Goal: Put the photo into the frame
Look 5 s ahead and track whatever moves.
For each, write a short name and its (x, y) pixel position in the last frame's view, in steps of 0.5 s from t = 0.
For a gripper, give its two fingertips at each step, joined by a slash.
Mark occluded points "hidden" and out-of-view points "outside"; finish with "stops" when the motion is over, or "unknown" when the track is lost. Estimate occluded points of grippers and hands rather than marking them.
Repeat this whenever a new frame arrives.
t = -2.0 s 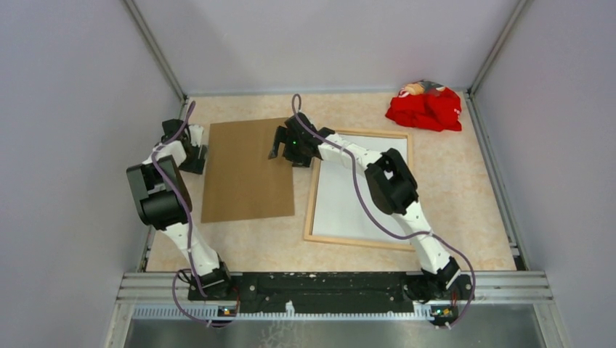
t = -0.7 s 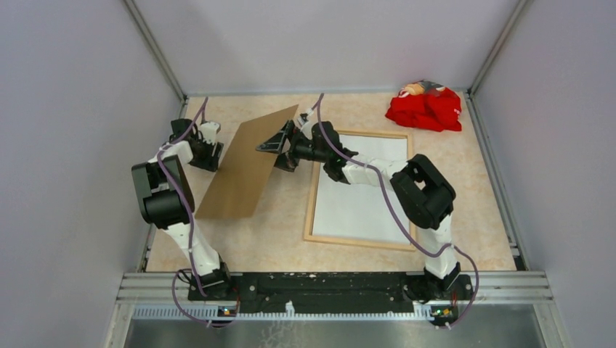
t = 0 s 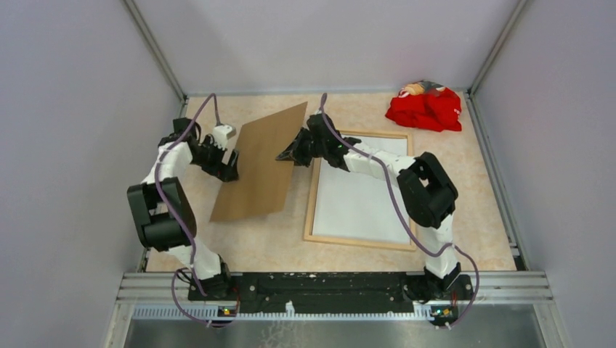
brown backing board: (260, 163) (281, 137) (273, 128) (253, 133) (255, 129) (262, 149) (261, 158) (249, 152) (251, 134) (305, 110) (363, 143)
robot's left gripper: (221, 167)/(238, 177) (243, 145)/(254, 176) (251, 150)/(259, 175) (247, 146)/(247, 146) (246, 140)/(246, 140) (254, 155)/(254, 155) (255, 164)/(255, 164) (249, 159)/(251, 166) (231, 109)/(253, 142) (223, 83)/(252, 115) (248, 102)/(269, 126)
robot's right gripper: (278, 158)/(279, 158) (297, 128)/(297, 129) (283, 125)/(283, 125) (271, 122)/(275, 129) (300, 112)/(317, 113) (317, 157)/(325, 127) (301, 177)/(301, 151) (289, 158)/(289, 158) (279, 137)/(279, 136) (325, 88)/(326, 88) (394, 129)/(394, 129)

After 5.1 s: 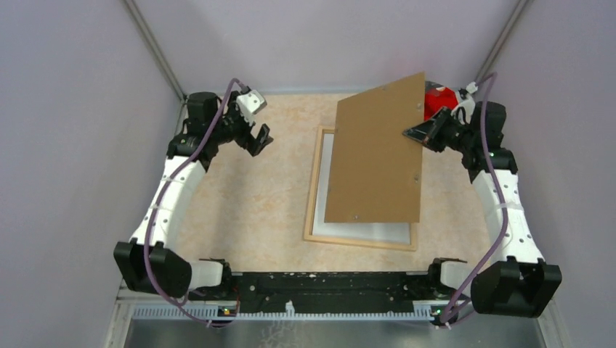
brown backing board: (377, 156) (368, 175) (367, 176) (366, 176) (364, 177) (359, 178) (354, 178) (336, 184) (325, 189) (323, 192) (324, 194)
wooden picture frame with white insert: (363, 188) (363, 188) (363, 188) (363, 188) (362, 188) (359, 189) (355, 189) (338, 193) (326, 195) stops
robot's left gripper: (254, 117)/(272, 138) (263, 143)/(279, 161) (264, 146)/(279, 165) (264, 148)/(279, 167) (264, 149)/(278, 169) (263, 150)/(277, 169) (263, 150)/(277, 170) (259, 152)/(274, 171) (251, 169)/(266, 184) (251, 176)/(265, 191) (252, 180)/(266, 195)
robot's right gripper: (404, 132)/(404, 132) (398, 152)/(399, 152) (396, 151)/(396, 151) (394, 154)/(395, 154) (393, 155)/(393, 155) (392, 156)/(392, 156) (386, 158)/(386, 158) (363, 163)/(363, 163) (346, 167)/(354, 173) (344, 169)/(366, 174) (347, 168)/(373, 171)

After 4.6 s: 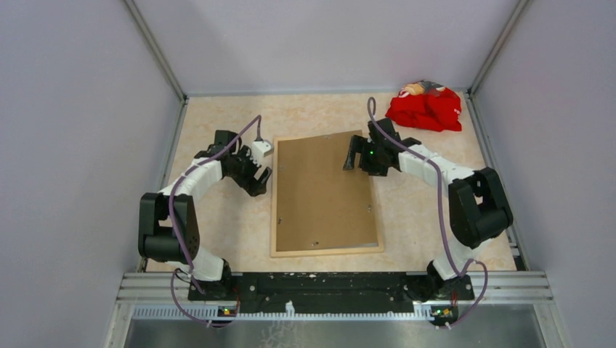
robot's left gripper: (251, 176)/(265, 191) (253, 181)/(267, 195) (260, 189)/(271, 200) (266, 198)/(271, 203) stops
robot's right gripper: (344, 169)/(366, 173) (348, 168)/(373, 171) (313, 179)/(333, 178) (282, 222)/(295, 219) (277, 225)/(289, 223) (270, 223)/(282, 222) stops

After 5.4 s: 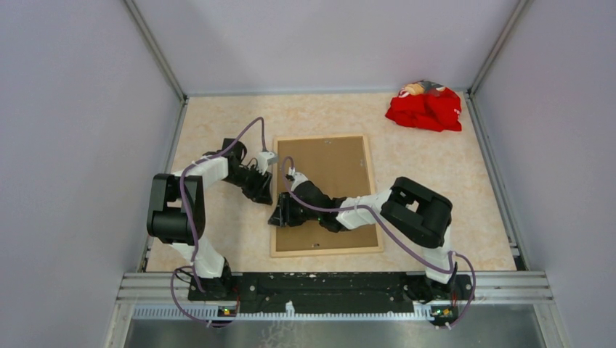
robot's left gripper: (268, 199)/(272, 203) (267, 191)/(271, 195) (269, 180)/(273, 182) stops
robot's right gripper: (270, 220)/(278, 219) (274, 213)/(282, 212) (288, 178)/(298, 178) (280, 172)/(289, 173) (275, 170)/(282, 171) stops

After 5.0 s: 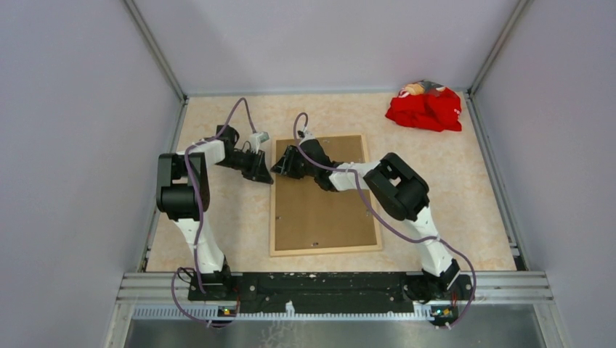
robot's left gripper: (271, 181)/(273, 182) (271, 181)/(273, 182) (268, 182)/(270, 183) (262, 195)/(265, 198) (270, 204)/(272, 208) (285, 227)/(289, 234) (263, 169)/(272, 184) (242, 158)/(252, 162) (252, 174)/(256, 176) (259, 205)/(263, 209) (256, 186)/(261, 188)
robot's right gripper: (272, 169)/(279, 171) (271, 167)/(277, 168) (269, 163)/(280, 167) (352, 132)/(372, 143) (345, 143)/(364, 153) (296, 128)/(316, 133) (322, 126)/(345, 130) (360, 195)/(383, 204) (366, 194)/(388, 205) (375, 177)/(396, 190) (376, 160)/(397, 170)

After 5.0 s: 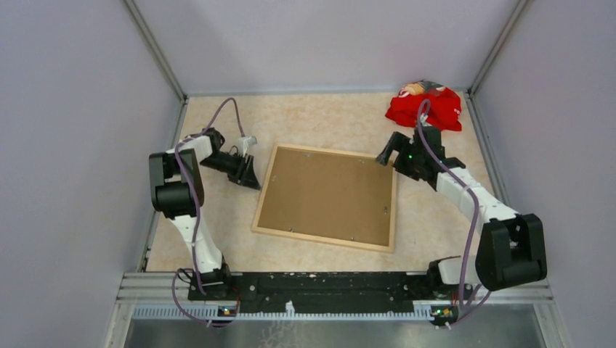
brown backing board: (329, 196) (329, 196) (329, 196) (329, 196) (329, 196) (329, 196) (329, 196) (329, 196) (329, 196) (324, 194) (313, 188)
wooden picture frame with white insert: (329, 196) (329, 196) (329, 196) (329, 196) (329, 196) (329, 196) (329, 196) (329, 196) (329, 196) (324, 194) (313, 188)
robot's left gripper: (256, 186)/(261, 188) (262, 180)/(264, 181) (263, 183)/(264, 183) (263, 183)/(264, 183) (263, 184)/(264, 184) (263, 184)/(264, 184) (264, 184)/(264, 184) (263, 184)/(264, 184) (256, 194)/(257, 194) (259, 206)/(260, 207) (261, 218)/(263, 221)
robot's right gripper: (377, 160)/(398, 170) (305, 172)/(324, 177) (271, 175)/(285, 179) (264, 174)/(277, 179) (261, 174)/(274, 179) (260, 174)/(273, 179) (260, 173)/(272, 178) (259, 171)/(273, 178) (357, 143)/(377, 156) (383, 180)/(403, 195) (346, 137)/(368, 147)

